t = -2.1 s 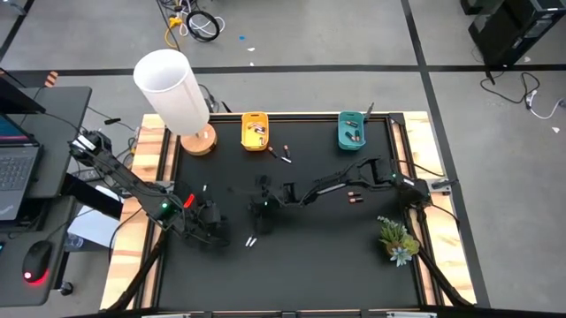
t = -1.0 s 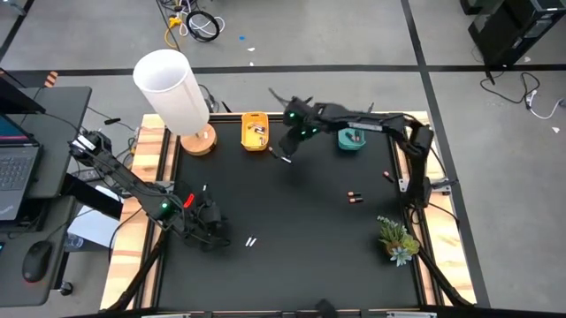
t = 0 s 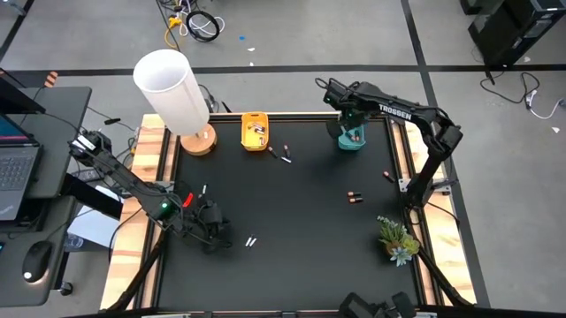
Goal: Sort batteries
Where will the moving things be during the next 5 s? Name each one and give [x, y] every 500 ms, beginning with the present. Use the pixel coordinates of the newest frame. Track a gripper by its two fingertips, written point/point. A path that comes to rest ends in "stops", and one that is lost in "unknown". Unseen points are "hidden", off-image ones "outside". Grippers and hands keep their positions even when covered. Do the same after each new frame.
black and copper battery: [356, 201] [356, 201] [356, 201] [356, 201] hidden [356, 201] [356, 201] [356, 204] [356, 208] [355, 212] [354, 217]
right gripper: [349, 126]/[345, 129] [353, 129]/[346, 133] [351, 137]/[344, 144] [339, 152]/[336, 162] [345, 182]/[346, 194] [350, 188]/[351, 199] [351, 189]/[352, 199] [351, 190]/[352, 198] [350, 190]/[351, 197] [349, 190]/[350, 196] [344, 176]/[344, 182]

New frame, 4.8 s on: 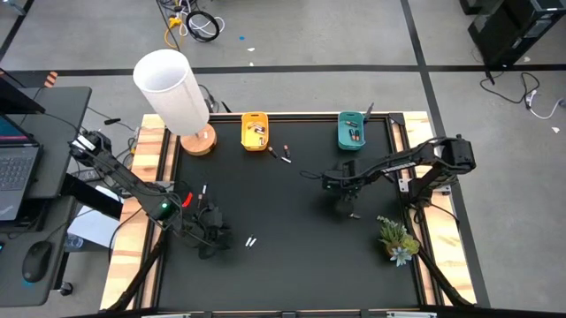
left gripper: [229, 227]/[226, 232] [229, 227]/[226, 232] [233, 219]/[230, 232] [235, 216]/[232, 234] [237, 213]/[234, 236] [239, 213]/[236, 238] [239, 214]/[235, 238] [240, 215]/[236, 238] [241, 216]/[237, 238] [241, 218]/[237, 236] [239, 219]/[236, 231]
right gripper: [348, 190]/[348, 195] [338, 156]/[337, 162] [341, 128]/[336, 136] [341, 164]/[340, 174] [341, 200]/[343, 212] [348, 210]/[351, 222] [351, 211]/[353, 222] [351, 213]/[353, 220] [342, 202]/[343, 207] [333, 175]/[333, 181] [346, 131]/[341, 136]

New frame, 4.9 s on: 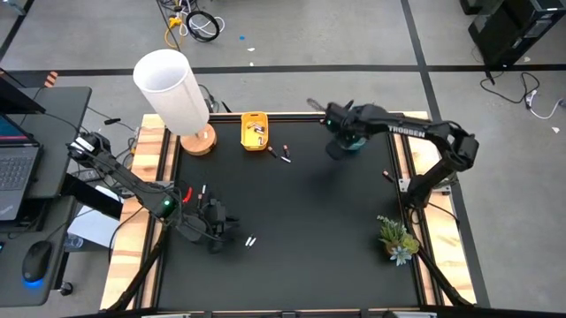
small silver battery: [252, 243] [252, 243] [252, 243] [252, 243] [252, 243] [252, 243] [252, 243] [252, 243] [253, 243] [254, 233] [253, 217]
small silver battery: [249, 241] [249, 241] [249, 241] [249, 241] [249, 241] [249, 241] [249, 241] [248, 241] [246, 238] [242, 233] [238, 229]
right gripper: [344, 132]/[341, 136] [352, 130]/[345, 135] [346, 130]/[339, 138] [305, 185]/[304, 197] [261, 231]/[264, 242] [248, 241]/[253, 252] [248, 241]/[253, 251] [249, 242]/[253, 248] [251, 241]/[254, 246] [252, 231]/[254, 236] [252, 215]/[254, 219]

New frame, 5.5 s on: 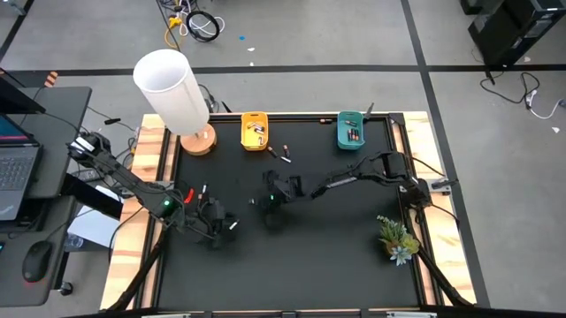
small silver battery: [253, 201] [250, 153] [251, 131] [252, 137] stops
left gripper: [235, 216]/[233, 232] [234, 214]/[231, 232] [235, 216]/[232, 233] [237, 218]/[233, 234] [240, 218]/[236, 233] [241, 217]/[239, 231] [238, 216]/[242, 227] [237, 218]/[243, 225] [239, 218]/[243, 224] [241, 217]/[244, 221] [243, 212]/[245, 216]
right gripper: [252, 199]/[254, 203] [251, 151]/[251, 155] [253, 128]/[252, 134] [252, 152]/[251, 163] [258, 196]/[258, 206] [275, 212]/[274, 218] stops

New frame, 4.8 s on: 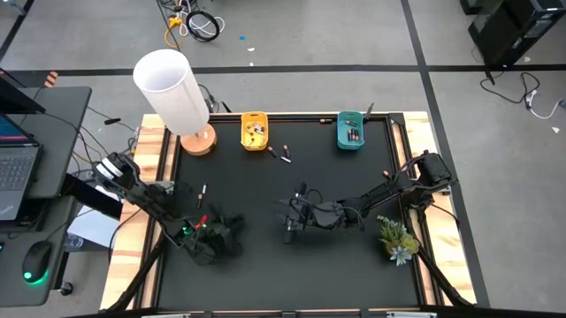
left gripper: [241, 215]/[244, 218] [244, 208]/[247, 212] [256, 171]/[257, 174] [263, 136]/[264, 140] [264, 133]/[266, 142] [258, 200]/[256, 208] [224, 210]/[218, 219] [213, 207]/[206, 215] [208, 201]/[199, 209] [204, 196]/[194, 203] [204, 197]/[195, 205]
right gripper: [277, 213]/[276, 218] [277, 212]/[276, 217] [285, 219]/[283, 224] [291, 223]/[289, 228] [293, 226]/[291, 231] [293, 229]/[291, 234] stops

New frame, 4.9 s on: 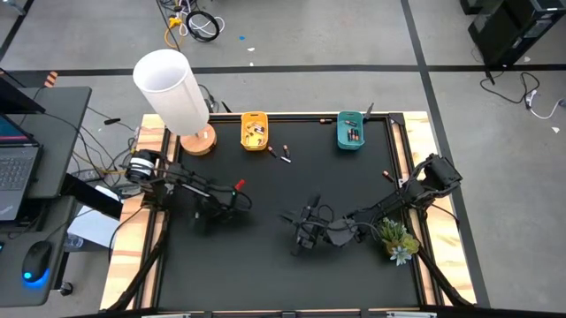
left gripper: [203, 197]/[193, 204] [211, 198]/[205, 207] [230, 205]/[224, 216] [212, 199]/[206, 210] [206, 199]/[198, 207] [204, 200]/[197, 205] [214, 204]/[210, 208] [230, 208]/[229, 213] [229, 207]/[231, 212] [227, 207]/[229, 212] [225, 207]/[227, 212]
right gripper: [289, 231]/[287, 236] [289, 231]/[287, 236] [289, 231]/[287, 236] [290, 232]/[288, 238] [290, 233]/[288, 238] [290, 233]/[288, 238] [287, 228]/[286, 234] [272, 217]/[272, 226] [249, 212]/[250, 224] [241, 205]/[243, 217] [233, 197]/[237, 210]

